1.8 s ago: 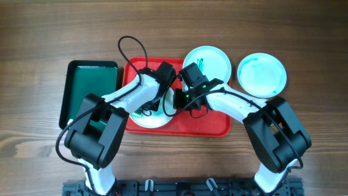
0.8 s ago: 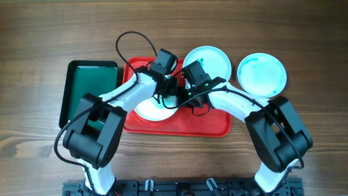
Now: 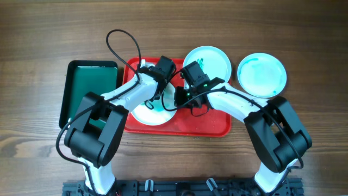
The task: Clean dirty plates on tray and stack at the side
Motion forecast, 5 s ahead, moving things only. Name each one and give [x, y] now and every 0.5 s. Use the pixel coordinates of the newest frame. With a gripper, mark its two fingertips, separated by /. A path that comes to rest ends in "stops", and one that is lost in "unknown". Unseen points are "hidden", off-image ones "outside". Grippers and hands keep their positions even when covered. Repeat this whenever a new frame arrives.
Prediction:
white plate: [154, 103] [154, 106] [155, 104] [158, 99] [153, 107] [153, 108] [164, 102] [175, 97] [178, 87] [182, 76] [183, 73]
green and yellow sponge: [149, 96] [159, 111] [166, 110] [170, 99] [139, 106] [154, 119] [150, 99] [145, 79] stops
robot's left gripper: [138, 92]/[138, 92] [156, 113]/[156, 113] [178, 103]/[178, 103] [165, 85]/[165, 85] [138, 103]/[138, 103] [158, 119]/[159, 119] [156, 76]/[156, 76] [147, 73]/[147, 73] stops
robot's right gripper: [176, 102]/[177, 102] [176, 103]/[176, 103] [182, 98]/[182, 98] [179, 99]/[180, 99] [176, 103]/[176, 103] [176, 103]/[176, 103] [176, 103]/[176, 103] [202, 93]/[202, 93] [209, 88]/[209, 88] [205, 81]/[205, 81] [201, 73]/[201, 73]

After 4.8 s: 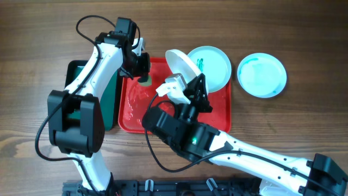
white plate: [184, 70] [182, 78] [179, 85] [180, 90] [210, 79] [258, 64] [263, 72] [262, 75] stops
light teal plate: [207, 69] [207, 69] [207, 69] [207, 69] [207, 69] [207, 69] [207, 69] [207, 69] [207, 69] [203, 73] [188, 86]
robot's right gripper: [202, 75]/[202, 75] [201, 73]/[201, 73] [194, 77]/[194, 77] [190, 88]/[190, 88] [236, 72]/[236, 72] [291, 78]/[291, 78] [278, 80]/[283, 84] [259, 69]/[266, 74] [220, 78]/[228, 82] [218, 90]/[222, 91] [201, 107]/[205, 107]

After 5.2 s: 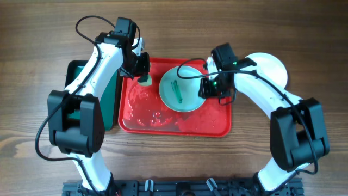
light teal plate: [183, 89] [183, 89] [175, 92] [164, 86] stops
green and yellow sponge: [145, 79] [145, 79] [145, 79] [151, 80] [149, 88] [159, 97] [163, 100] [163, 98] [164, 96] [157, 97] [159, 97]
robot's left gripper: [146, 73]/[146, 73] [146, 73]/[146, 73] [146, 72]/[146, 72] [152, 73]/[152, 73] [149, 82]/[149, 82] [167, 90]/[167, 90] [168, 93]/[168, 93] [151, 84]/[151, 84] [163, 81]/[163, 81] [162, 99]/[162, 99] [154, 74]/[154, 74]
robot's right gripper: [199, 93]/[206, 93] [203, 86]/[208, 84] [196, 87]/[197, 87] [185, 87]/[186, 87] stops

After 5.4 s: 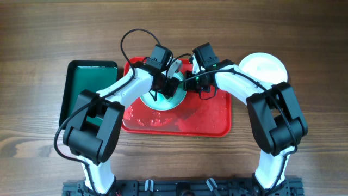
light teal plate: [163, 88] [162, 87] [163, 94] [160, 96] [158, 99] [156, 101] [156, 104] [156, 99] [156, 101] [158, 98] [157, 96]
green and yellow sponge: [168, 95] [151, 79] [158, 98] [158, 97] [159, 96] [152, 95] [149, 111] [167, 94] [153, 105] [162, 102] [156, 94]
robot's left gripper: [173, 89]/[173, 89] [149, 71]/[149, 71] [162, 92]/[162, 92] [148, 88]/[148, 88] [167, 103]/[167, 103] [148, 88]/[148, 88] [152, 108]/[153, 108] [166, 88]/[166, 88] [138, 99]/[138, 99] [173, 102]/[173, 102] [152, 81]/[152, 81]
robot's right gripper: [184, 87]/[185, 87] [184, 87]/[185, 87] [184, 92]/[184, 92] [179, 95]/[179, 95] [178, 98]/[178, 98] [177, 97]/[177, 97] [177, 95]/[177, 95] [178, 95]/[178, 95] [177, 95]/[177, 95] [179, 94]/[179, 94] [179, 92]/[180, 92]

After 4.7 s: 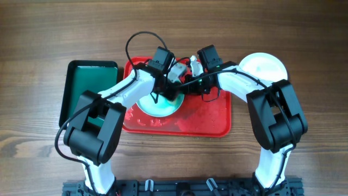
light teal plate: [159, 96] [156, 97] [157, 98] [157, 97] [172, 90] [195, 78] [206, 64] [214, 63] [215, 62] [202, 80] [256, 60]
green and yellow sponge: [172, 97] [146, 91] [162, 102] [155, 89] [142, 78] [138, 72] [142, 78] stops
robot's left gripper: [176, 91]/[176, 91] [139, 87]/[139, 87] [164, 106]/[164, 106] [157, 80]/[157, 80] [131, 62]/[131, 62] [138, 66]/[138, 66] [141, 71]/[141, 71] stops
robot's right gripper: [181, 92]/[181, 92] [178, 93]/[178, 93] [178, 94]/[179, 94] [178, 93]/[178, 93] [186, 98]/[187, 98] [222, 74]/[222, 74] [223, 66]/[224, 66] [229, 64]/[229, 63] [229, 63]/[229, 63] [224, 74]/[224, 74] [280, 71]/[280, 71]

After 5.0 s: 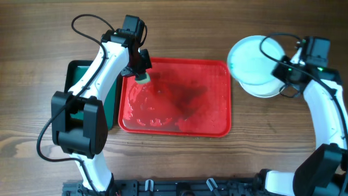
light teal plate: [256, 60] [262, 74] stops
green and yellow sponge: [142, 78] [142, 78] [112, 86] [94, 97] stops
robot's left gripper: [141, 71]/[142, 71] [141, 71]/[142, 71] [102, 80]/[102, 80] [91, 94]/[94, 93] [68, 71]/[94, 57] [64, 64]/[91, 49] [64, 64]/[91, 49] [65, 64]/[92, 49] [65, 64]/[92, 49] [63, 66]/[91, 52] [71, 82]/[97, 71]
robot's right gripper: [280, 71]/[280, 71] [277, 82]/[284, 88] [252, 67]/[271, 75] [232, 72]/[252, 77] [239, 62]/[262, 66] [270, 62]/[301, 69] [267, 74]/[304, 72] [242, 102]/[271, 97] stops

